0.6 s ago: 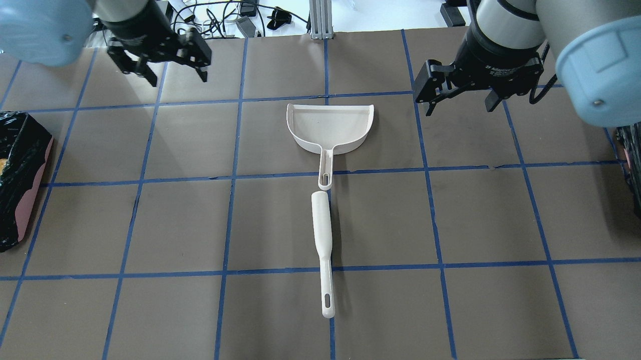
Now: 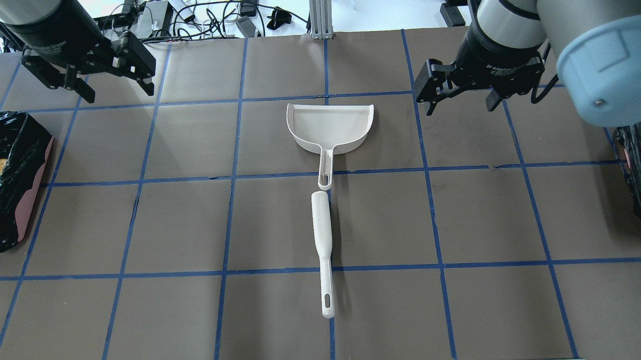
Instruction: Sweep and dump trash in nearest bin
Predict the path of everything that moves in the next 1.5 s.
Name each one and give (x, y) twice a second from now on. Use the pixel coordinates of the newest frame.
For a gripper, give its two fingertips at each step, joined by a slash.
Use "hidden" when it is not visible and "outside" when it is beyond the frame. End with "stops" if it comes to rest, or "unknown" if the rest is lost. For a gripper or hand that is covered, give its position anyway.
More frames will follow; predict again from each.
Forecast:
robot's left gripper: (97, 98)/(151, 92) (103, 110)/(157, 103) (120, 110)/(174, 105) (119, 111)/(173, 107)

